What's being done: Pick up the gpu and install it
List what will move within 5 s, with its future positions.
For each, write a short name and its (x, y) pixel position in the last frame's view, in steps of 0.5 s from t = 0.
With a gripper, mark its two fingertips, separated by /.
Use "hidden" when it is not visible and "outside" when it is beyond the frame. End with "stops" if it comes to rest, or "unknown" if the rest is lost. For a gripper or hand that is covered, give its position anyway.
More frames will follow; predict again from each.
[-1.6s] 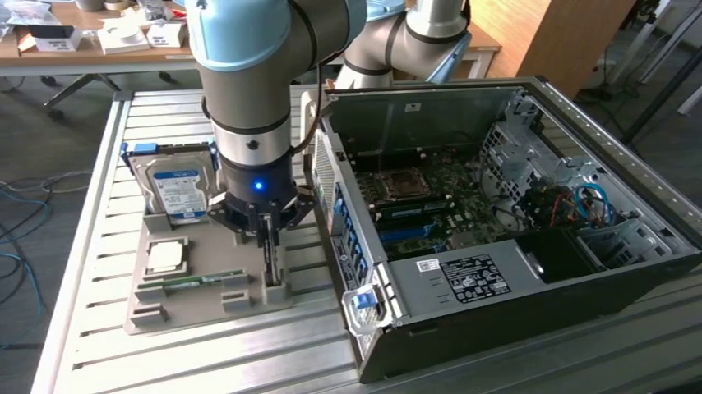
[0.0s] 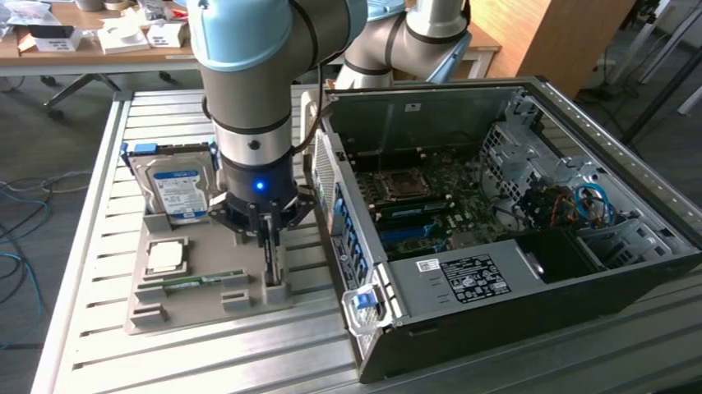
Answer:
graphics card: (270, 242) (269, 236) (268, 229) (267, 223) (266, 217) (265, 206) (264, 194) (263, 183) (262, 170) (261, 157) (260, 145)
gripper: (277, 241)/(266, 242) (277, 239)/(266, 240) (277, 233)/(265, 235) (276, 225)/(264, 226) (275, 214)/(262, 216) (274, 203)/(261, 205) (273, 191)/(259, 192) (271, 178)/(257, 179) (270, 164)/(256, 165) (269, 149)/(254, 150) (267, 133)/(252, 134)

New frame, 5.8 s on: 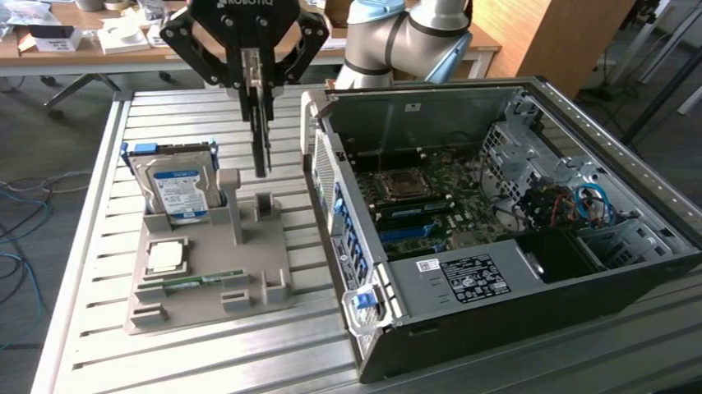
graphics card: (259, 125) (260, 125) (267, 124) (279, 121) (299, 119) (319, 117) (339, 115) (360, 114) (378, 112) (395, 110) (416, 107)
gripper: (267, 117)/(250, 118) (266, 117)/(250, 118) (274, 116)/(257, 117) (287, 115)/(271, 116) (304, 113)/(288, 114) (323, 111)/(307, 112) (343, 109)/(328, 110) (363, 107)/(349, 108) (383, 105)/(369, 106) (401, 103)/(388, 104) (419, 101)/(406, 102)

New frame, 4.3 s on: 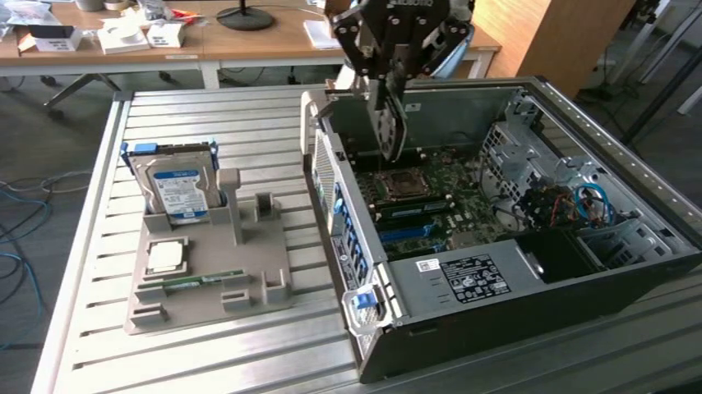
graphics card: (387, 111) (408, 108) (426, 106) (443, 104) (457, 102) (466, 101) (470, 101) (473, 101) (477, 102) stops
gripper: (394, 104)/(380, 105) (412, 102)/(399, 103) (430, 100)/(417, 101) (447, 98)/(435, 99) (463, 97)/(451, 98) (474, 96)/(462, 97) (475, 96)/(462, 96) (477, 96)/(465, 96) (484, 95)/(472, 95) (494, 96)/(483, 96) (497, 100)/(486, 100)

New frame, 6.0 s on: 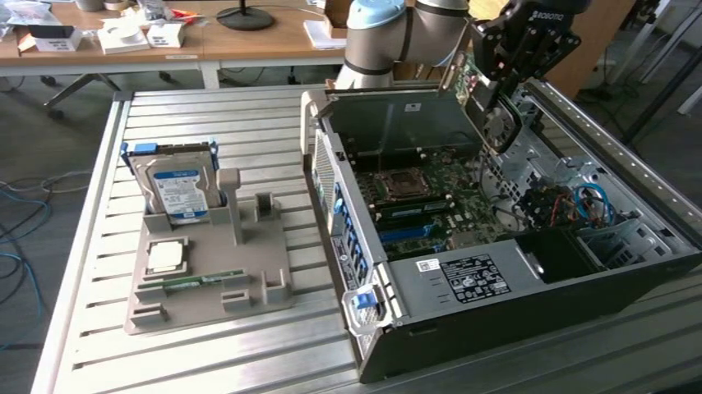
graphics card: (485, 104) (485, 104) (485, 104) (483, 105) (481, 105) (480, 106) (478, 107) (476, 108) (475, 110) stops
gripper: (498, 101)/(487, 101) (498, 101)/(487, 101) (497, 101)/(487, 102) (496, 102)/(486, 103) (495, 103)/(486, 105) (494, 104)/(486, 107) (494, 105)/(486, 109) (493, 107)/(487, 111) stops

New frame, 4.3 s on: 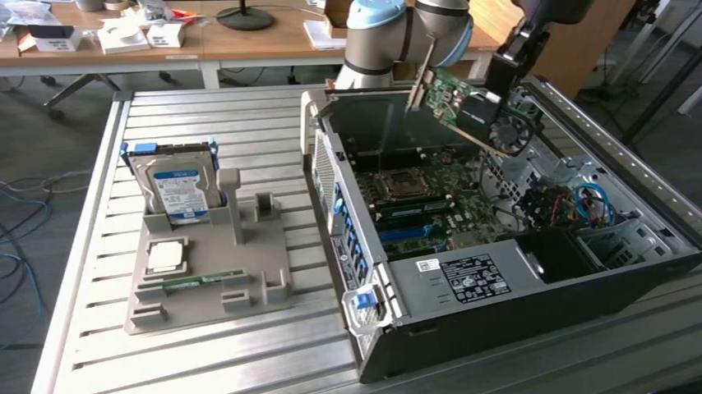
graphics card: (474, 111) (473, 113) (472, 115) (472, 117) (471, 119) (471, 120) (471, 122) stops

